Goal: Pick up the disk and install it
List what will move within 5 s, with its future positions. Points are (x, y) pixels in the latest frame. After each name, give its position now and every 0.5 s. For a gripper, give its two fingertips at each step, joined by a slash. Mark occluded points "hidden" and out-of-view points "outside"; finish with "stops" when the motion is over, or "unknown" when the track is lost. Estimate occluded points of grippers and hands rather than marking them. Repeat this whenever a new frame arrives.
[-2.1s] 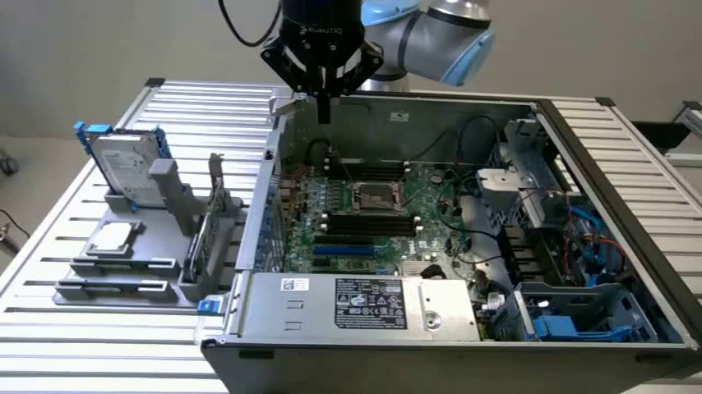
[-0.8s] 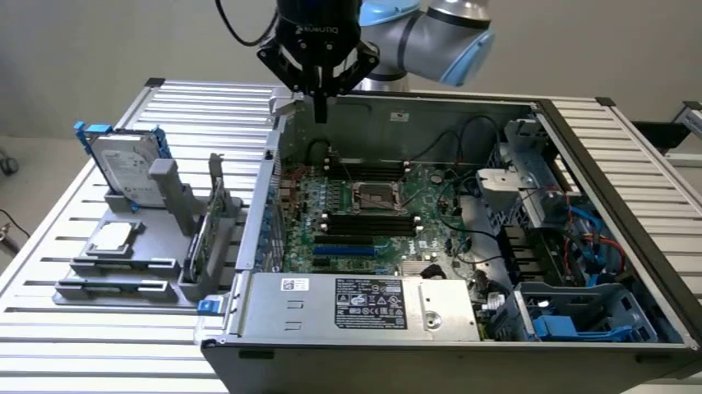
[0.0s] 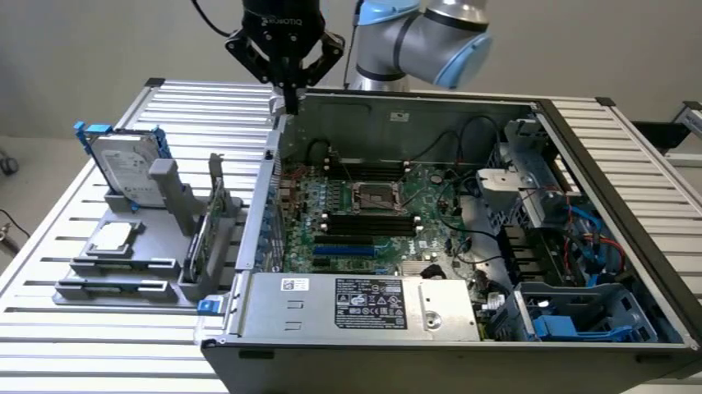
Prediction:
gripper: (295, 115)/(295, 115) (278, 111)/(278, 111) (261, 108)/(261, 108) (244, 107)/(243, 107) (226, 106)/(226, 106) (208, 106)/(208, 106) (191, 105)/(190, 105) (173, 104)/(172, 104) (156, 102)/(155, 102) (140, 100)/(139, 100) (125, 100)/(125, 100)

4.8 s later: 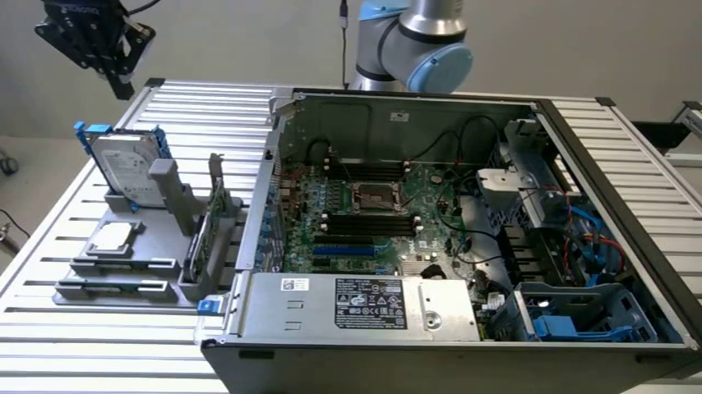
gripper: (131, 100)/(130, 100) (119, 100)/(119, 100) (113, 100)/(112, 100) (107, 101)/(107, 101) (101, 101)/(101, 101) stops

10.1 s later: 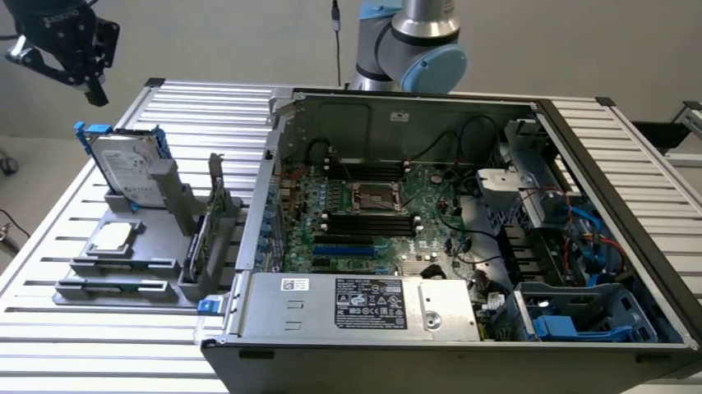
gripper: (102, 107)/(102, 107) (103, 107)/(102, 107) (103, 107)/(103, 108) (103, 108)/(103, 108) (104, 108)/(103, 108) (104, 108)/(104, 108) (102, 109)/(102, 109) (98, 112)/(95, 116) (99, 111)/(88, 126) (102, 114)/(89, 133) (103, 117)/(91, 136)

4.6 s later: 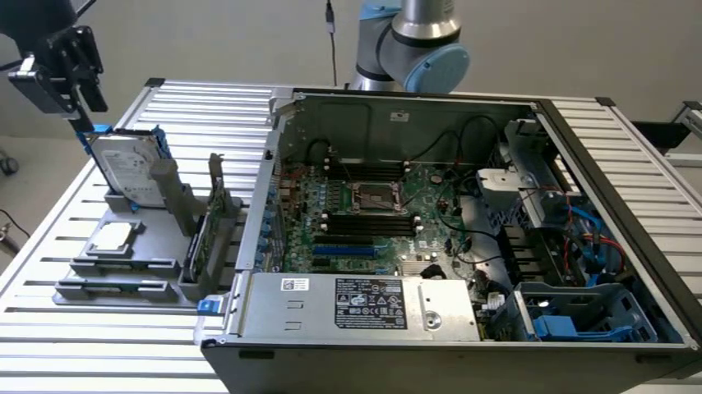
gripper: (102, 115)/(90, 134) (104, 118)/(92, 137) (105, 120)/(94, 139) (105, 121)/(94, 140) (106, 123)/(94, 143) (108, 126)/(96, 146) (109, 129)/(97, 149) (111, 131)/(99, 151) (112, 134)/(100, 154) (114, 136)/(102, 156) (115, 139)/(104, 159)

